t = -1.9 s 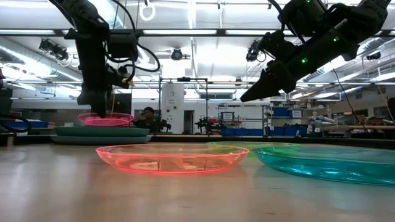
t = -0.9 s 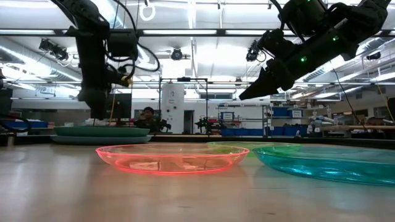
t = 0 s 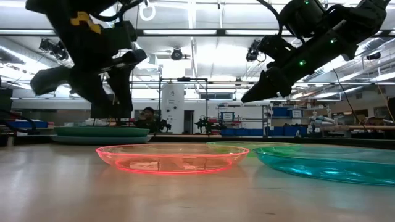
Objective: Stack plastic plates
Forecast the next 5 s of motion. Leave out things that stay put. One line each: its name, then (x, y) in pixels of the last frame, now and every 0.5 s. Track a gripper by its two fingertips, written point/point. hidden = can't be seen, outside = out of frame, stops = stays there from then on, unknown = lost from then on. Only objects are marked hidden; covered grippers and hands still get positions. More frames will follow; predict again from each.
translucent orange plate: (172, 158) (172, 158) (172, 158) (172, 158) (172, 154) (169, 128) (159, 94) (130, 104) hidden hidden hidden
robot's left gripper: (132, 111)/(118, 118) (133, 114)/(109, 125) (133, 129)/(98, 147) (129, 144)/(100, 159) (109, 156)/(106, 158) (112, 129)/(112, 129) (123, 91)/(122, 91) (120, 98)/(120, 98) (104, 113)/(104, 113) (102, 123)/(102, 123) (120, 107)/(120, 110)

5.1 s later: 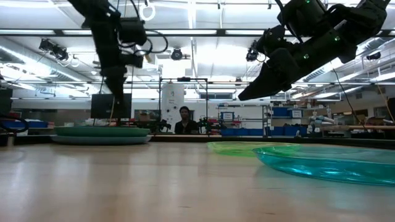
translucent lime green plate: (254, 149) (254, 149) (254, 149) (254, 149) (254, 149) (254, 149) (248, 143) (221, 109) (185, 93) (137, 104) (102, 118)
robot's left gripper: (121, 102)/(122, 104) (162, 92)/(158, 92) (191, 116)/(181, 123) (215, 127)/(202, 138) (217, 135)/(202, 146) (222, 142)/(207, 154) (210, 152)/(209, 153) (195, 110)/(195, 110) (165, 83)/(165, 84) (127, 91)/(127, 91) (104, 113)/(104, 113)
robot's right gripper: (240, 97)/(240, 98) (247, 107)/(247, 108) (277, 132)/(277, 131) (294, 136)/(295, 137) (286, 135)/(288, 136) (285, 130)/(286, 131) (285, 125)/(287, 127) (273, 108)/(275, 107) (257, 99)/(259, 98) (250, 95)/(251, 95) (248, 94)/(249, 94)

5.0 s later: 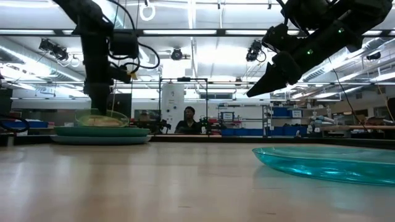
robot's left gripper: (104, 113)/(104, 113) (105, 119)/(105, 120) (106, 121)/(106, 122) (121, 101)/(120, 104) (102, 118)/(102, 120) (104, 121)/(102, 124) (110, 119)/(107, 123) (114, 119)/(111, 122) (115, 125)/(113, 128) (117, 125)/(114, 128) (147, 105)/(144, 106)

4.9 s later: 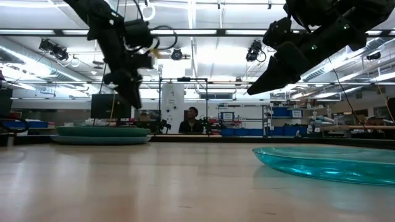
robot's left gripper: (139, 108)/(137, 110) (170, 83)/(162, 85) (183, 66)/(174, 70) (202, 74)/(192, 82) (222, 85)/(210, 97) (234, 104)/(217, 118) (236, 92)/(215, 108) (255, 105)/(238, 122) (242, 122)/(223, 138) (231, 123)/(209, 137) (235, 129)/(214, 144)
robot's right gripper: (249, 91)/(249, 93) (281, 114)/(277, 117) (327, 119)/(315, 125) (365, 133)/(358, 142) (390, 133)/(379, 144) (369, 103)/(364, 115) (337, 81)/(336, 93) (306, 66)/(307, 76) (303, 65)/(304, 75) (308, 62)/(308, 72) (305, 62)/(306, 71)

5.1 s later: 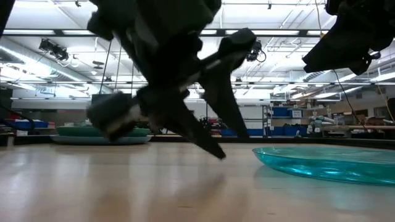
translucent teal plate: (340, 164) (335, 151) (331, 138) (305, 119) (252, 98) (179, 100) (136, 111) (120, 97) (106, 116) (107, 120) hidden
robot's left gripper: (246, 137)/(224, 155) (269, 147)/(249, 166) (249, 165)/(246, 167) (239, 135)/(239, 135) (202, 98)/(202, 99) (150, 95)/(150, 95) (125, 106)/(125, 106) (112, 93)/(112, 93) (105, 110)/(105, 110) (108, 115)/(108, 115) (109, 112)/(110, 115)
robot's right gripper: (305, 62)/(306, 71) (306, 61)/(306, 70) (305, 58)/(305, 68) (306, 60)/(306, 69) (302, 60)/(302, 69) (278, 46)/(279, 54) (256, 54)/(257, 58) (249, 56)/(250, 61) stops

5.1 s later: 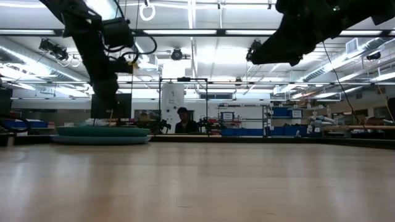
robot's left gripper: (114, 108)/(115, 111) (138, 90)/(138, 90) (143, 65)/(143, 63) (123, 47)/(122, 44) (105, 41)/(103, 38) (101, 44)/(100, 42) stops
robot's right gripper: (253, 56)/(253, 61) (272, 50)/(272, 55) (290, 47)/(289, 52) (310, 44)/(309, 49) (307, 55)/(308, 60) (306, 62)/(306, 65) stops

